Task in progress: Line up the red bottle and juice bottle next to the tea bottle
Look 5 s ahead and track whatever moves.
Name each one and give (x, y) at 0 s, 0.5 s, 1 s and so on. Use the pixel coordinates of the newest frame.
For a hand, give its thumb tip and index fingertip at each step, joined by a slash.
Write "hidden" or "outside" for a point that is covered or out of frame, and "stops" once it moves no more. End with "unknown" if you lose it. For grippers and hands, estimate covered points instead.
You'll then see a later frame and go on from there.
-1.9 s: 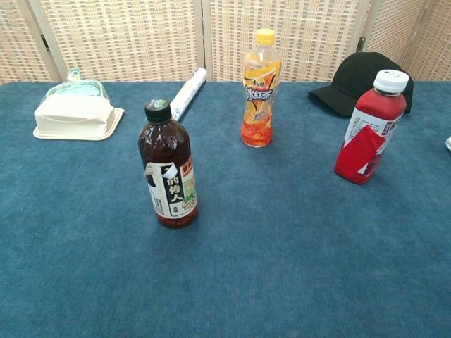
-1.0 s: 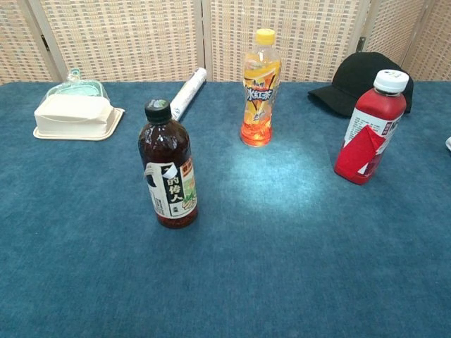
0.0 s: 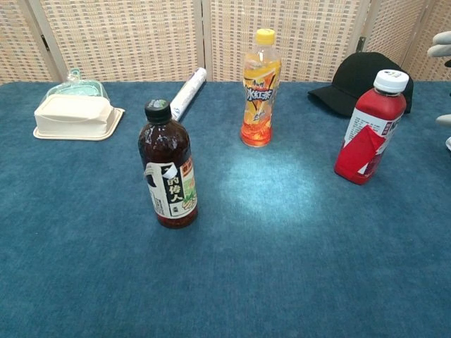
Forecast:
red bottle with white cap: (370, 130) (370, 130) (370, 130) (370, 130) (362, 130) (327, 134) (278, 148) (250, 164) (246, 167) stops
right robot hand: (437, 120)/(433, 39) (403, 132)/(403, 67) (376, 144)/(385, 86) (363, 146)/(380, 103) (352, 146)/(371, 103) (319, 152)/(333, 101) (270, 170)/(279, 112) (243, 190)/(248, 124) (258, 184)/(244, 107) (306, 143)/(291, 58) (353, 96)/(354, 11)

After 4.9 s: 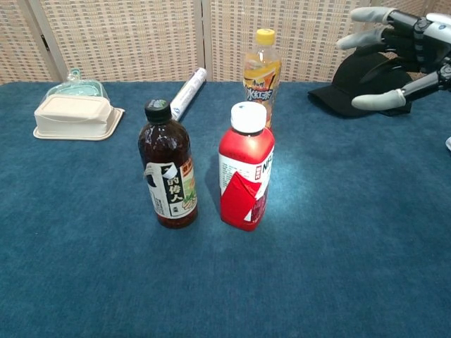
orange juice bottle with yellow cap: (260, 90) (260, 90) (260, 90) (260, 90) (260, 90) (260, 90) (262, 90) (266, 89) (278, 77) (329, 73) (349, 104)
right robot hand: (353, 103)/(351, 14) (354, 70)/(366, 0) (318, 79)/(332, 15) (283, 88)/(295, 32) (259, 97)/(269, 45) (253, 104)/(262, 57) (254, 105)/(265, 63) (256, 104)/(269, 63) (271, 93)/(281, 51) (325, 91)/(337, 41) (347, 125)/(363, 70)

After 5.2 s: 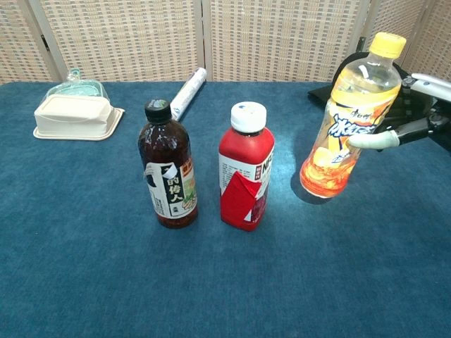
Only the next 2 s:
orange juice bottle with yellow cap: (351, 118) (336, 140) (327, 156) (327, 161) (321, 159)
right robot hand: (350, 141)/(368, 86) (335, 163)/(350, 109) (328, 180)/(339, 124) (331, 192)/(336, 123) (354, 184)/(334, 96)

